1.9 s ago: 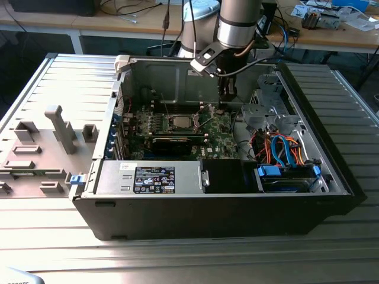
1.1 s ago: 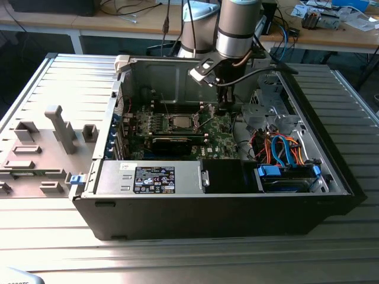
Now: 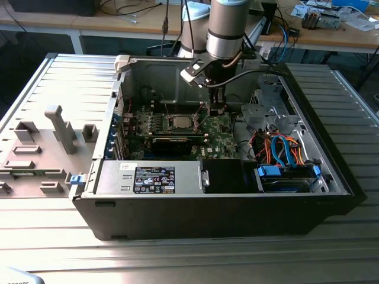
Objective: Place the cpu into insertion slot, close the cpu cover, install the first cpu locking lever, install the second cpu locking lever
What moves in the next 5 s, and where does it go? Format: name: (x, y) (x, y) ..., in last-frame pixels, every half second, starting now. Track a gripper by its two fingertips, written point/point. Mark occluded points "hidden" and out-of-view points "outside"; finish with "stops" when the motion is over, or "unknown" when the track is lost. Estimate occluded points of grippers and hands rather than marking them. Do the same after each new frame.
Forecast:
metal CPU socket cover: (201, 115) (201, 115) (201, 115) (199, 114) (196, 114) (192, 115) (182, 122) stops
metal CPU locking lever: (204, 121) (204, 120) (204, 120) (201, 119) (199, 118) (197, 117) (193, 117) (188, 119) (186, 121) (184, 123) (183, 126)
gripper: (213, 115)/(213, 115) (213, 113)/(213, 113) (213, 112)/(213, 111) (210, 111)/(210, 111) (205, 111)/(205, 110) (201, 111)/(201, 110) (199, 111)/(199, 111) (184, 113)/(184, 113) (182, 116)/(182, 116) (179, 119)/(179, 119) (177, 121)/(177, 121)

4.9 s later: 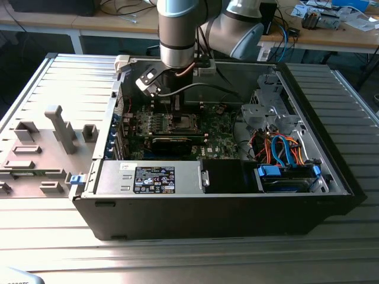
gripper: (177, 121)/(177, 121) (177, 121)/(177, 121) (177, 122)/(177, 121) (179, 121)/(179, 121) (183, 115)/(183, 115) (183, 112)/(183, 111) (183, 110)/(183, 109) stops

